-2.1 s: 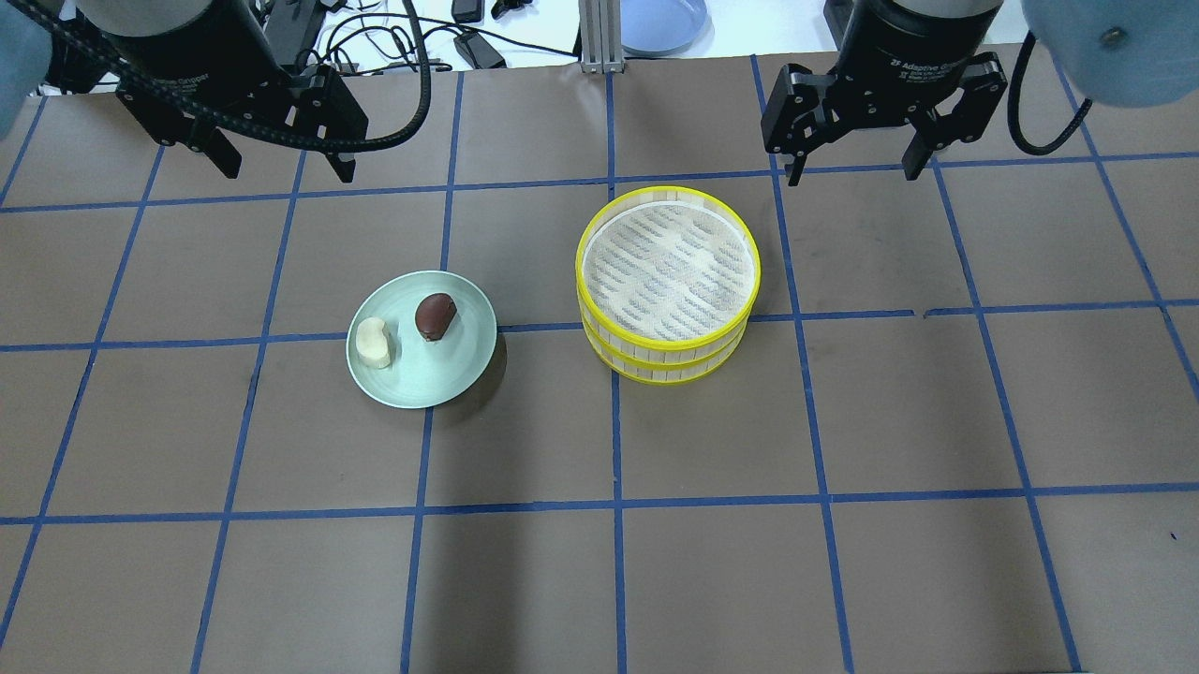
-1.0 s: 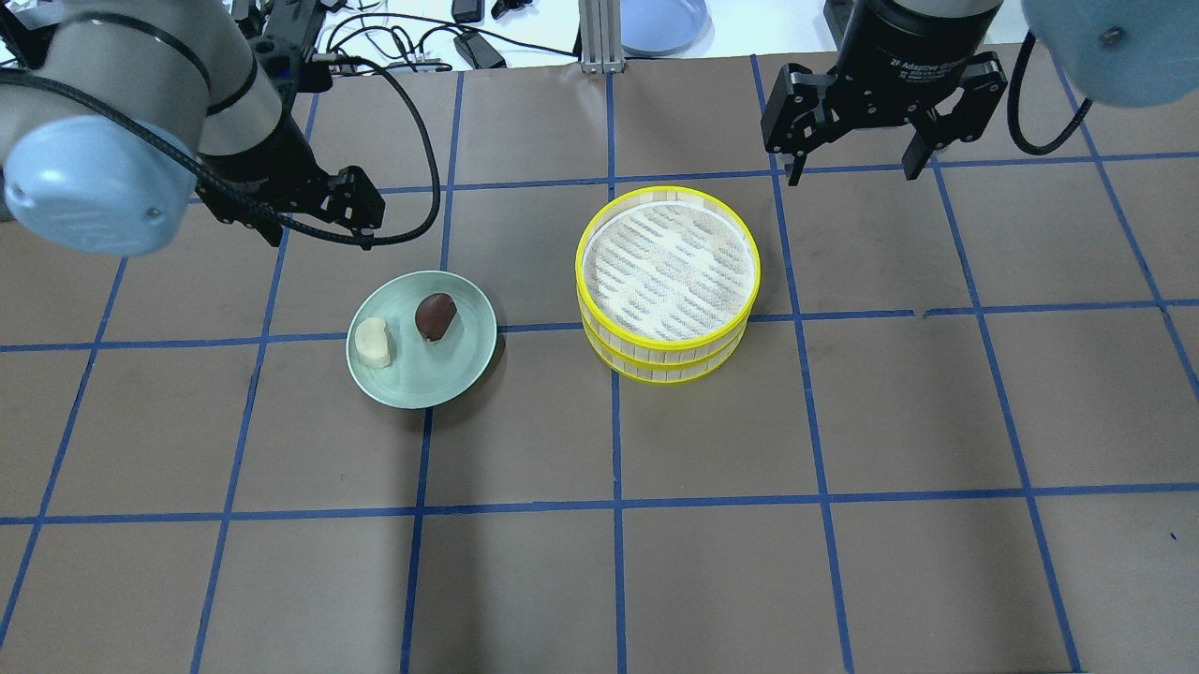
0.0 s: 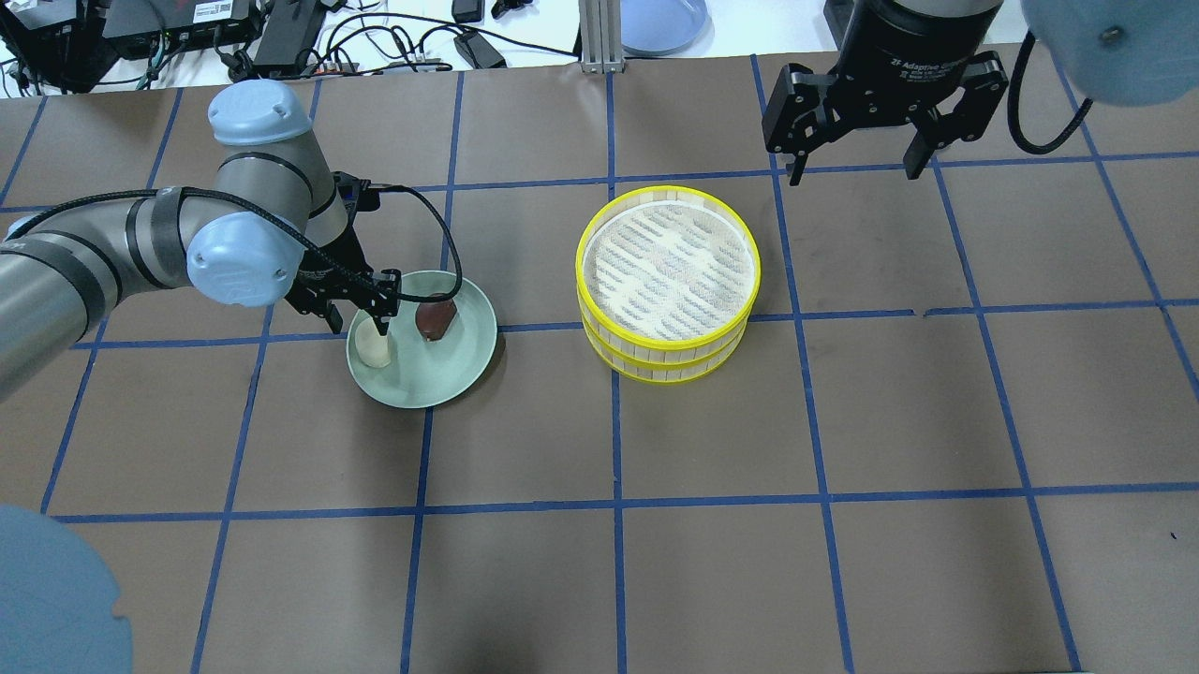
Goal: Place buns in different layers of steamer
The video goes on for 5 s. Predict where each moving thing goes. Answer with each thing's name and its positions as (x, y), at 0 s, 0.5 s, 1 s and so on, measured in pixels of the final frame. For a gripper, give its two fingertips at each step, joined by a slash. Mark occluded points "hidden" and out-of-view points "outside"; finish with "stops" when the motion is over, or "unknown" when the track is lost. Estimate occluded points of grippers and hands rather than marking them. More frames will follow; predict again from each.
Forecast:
white bun: (373, 343) (373, 344) (373, 346) (370, 335) (367, 309) (419, 273) (501, 271) (526, 272) stops
robot's left gripper: (342, 331)/(385, 332) (349, 343)/(391, 343) (353, 350)/(393, 350) (368, 350)/(378, 350) (361, 314)/(365, 314) (417, 273)/(421, 273) (507, 276)/(511, 276) (522, 279)/(527, 279) stops
robot's right gripper: (800, 177)/(908, 172) (799, 177)/(907, 173) (799, 177)/(907, 173) (799, 177)/(907, 173) (799, 177)/(907, 172) (800, 177)/(908, 172) (800, 177)/(908, 172) (800, 177)/(908, 172) (800, 177)/(908, 172) (791, 185)/(896, 181) (740, 214)/(819, 215)

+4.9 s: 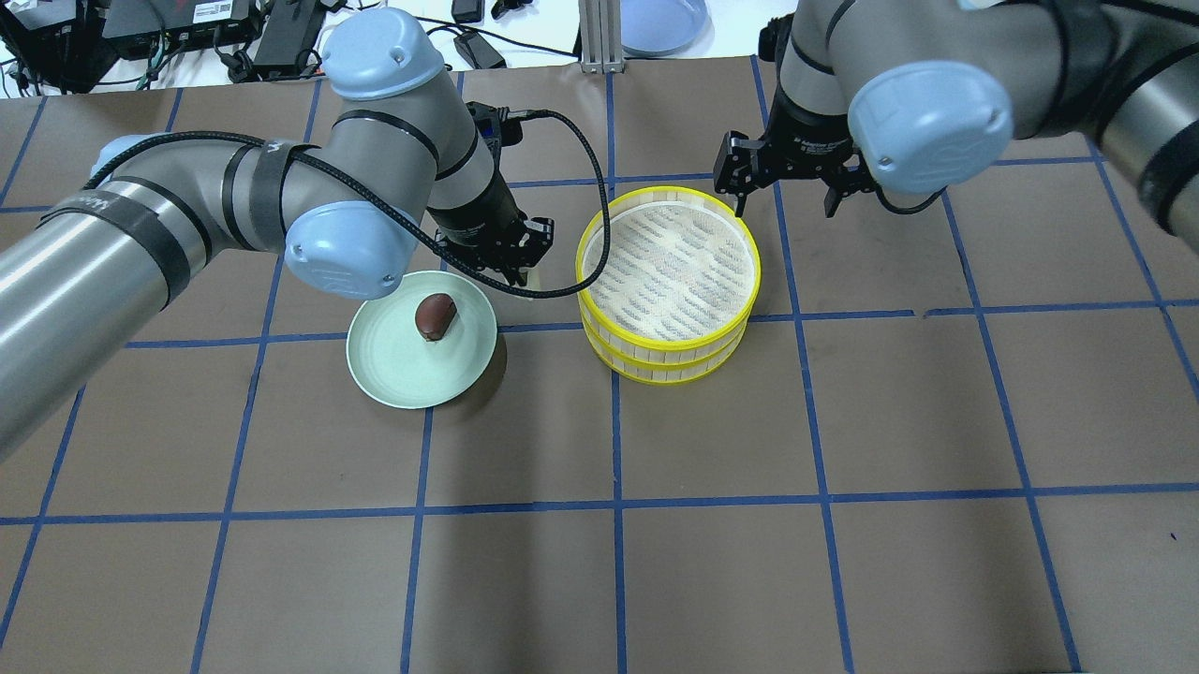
white bun: (525, 275) (523, 275) (523, 276) (523, 277) (533, 276) (598, 221) (640, 208) (653, 220) (681, 306) (691, 298) (691, 298)
yellow-rimmed steamer tray: (667, 275) (667, 275) (680, 262) (695, 247) (806, 252) (934, 272) (956, 283) stops
yellow-rimmed steamer tray: (665, 301) (665, 301) (666, 288) (667, 273) stops
robot's left gripper: (520, 281)/(524, 281) (519, 283)/(523, 283) (519, 284)/(523, 284) (517, 284)/(521, 284) (528, 288)/(532, 287) (598, 234)/(602, 232) (653, 210)/(657, 207) (659, 233)/(678, 215) (639, 246)/(690, 197) (601, 227)/(661, 190) (479, 250)/(548, 242)
robot's right gripper: (745, 209)/(828, 210) (725, 241)/(786, 243) (751, 250)/(762, 250) (788, 246)/(797, 246) (913, 243)/(922, 243) (1049, 252)/(1058, 252) (1067, 261)/(1076, 260) stops

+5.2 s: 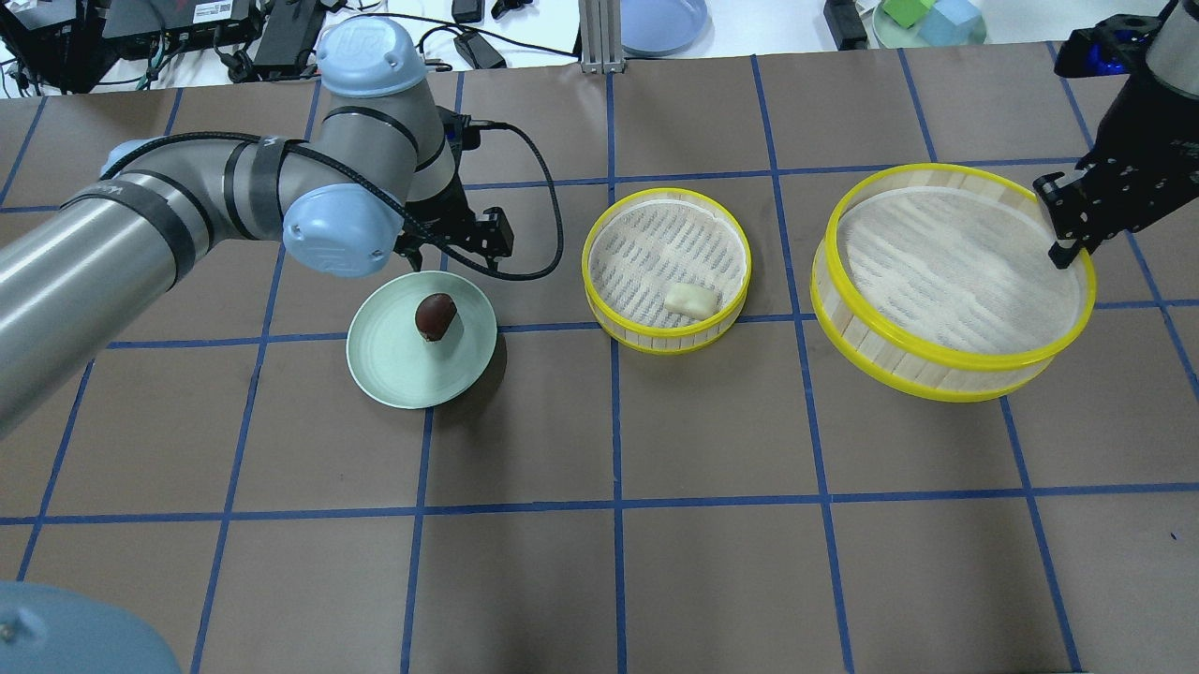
brown bun: (435, 316) (435, 316) (435, 316) (435, 316) (432, 310) (425, 279) hidden hidden hidden hidden hidden
yellow-rimmed steamer tray: (954, 281) (888, 269) (765, 250) (712, 229) (675, 228) (668, 235) (673, 239) (674, 229) (679, 244) (680, 250) (681, 254)
robot's left gripper: (426, 268)/(495, 270) (408, 299)/(469, 298) (415, 329)/(473, 329) (424, 334)/(449, 335) (429, 329)/(436, 330) (419, 300)/(427, 300) (422, 264)/(430, 264) stops
robot's right gripper: (1062, 261)/(1071, 260) (1003, 262)/(1012, 262) (868, 250)/(877, 250) (792, 230)/(800, 231) (761, 231)/(768, 232) (750, 243)/(757, 243) (759, 245)/(766, 245) (761, 229)/(768, 229) (766, 243)/(773, 243) (767, 249)/(774, 249) (767, 254)/(774, 254)

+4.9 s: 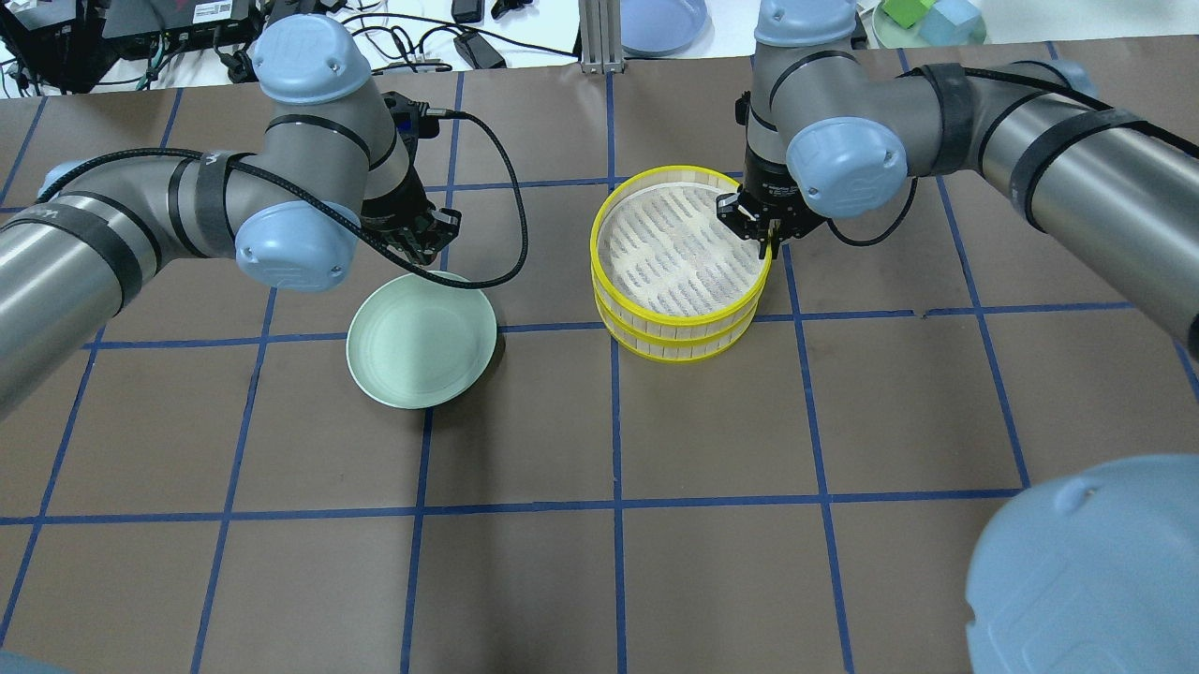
brown bun: hidden hidden hidden hidden hidden (597, 220) (655, 248) (671, 241) stops
robot's left gripper: (420, 259)/(428, 260) (422, 259)/(429, 260) (424, 258)/(432, 258) (441, 248)/(448, 249) (508, 223)/(516, 221) (600, 230)/(607, 226) (649, 256)/(660, 249) (624, 253)/(679, 220) (483, 194)/(553, 169) (325, 178)/(407, 162) (256, 188)/(353, 173)
robot's right gripper: (767, 252)/(774, 252) (763, 252)/(785, 251) (773, 195)/(862, 194) (797, 167)/(905, 163) (801, 183)/(912, 179) (801, 186)/(912, 181) stops

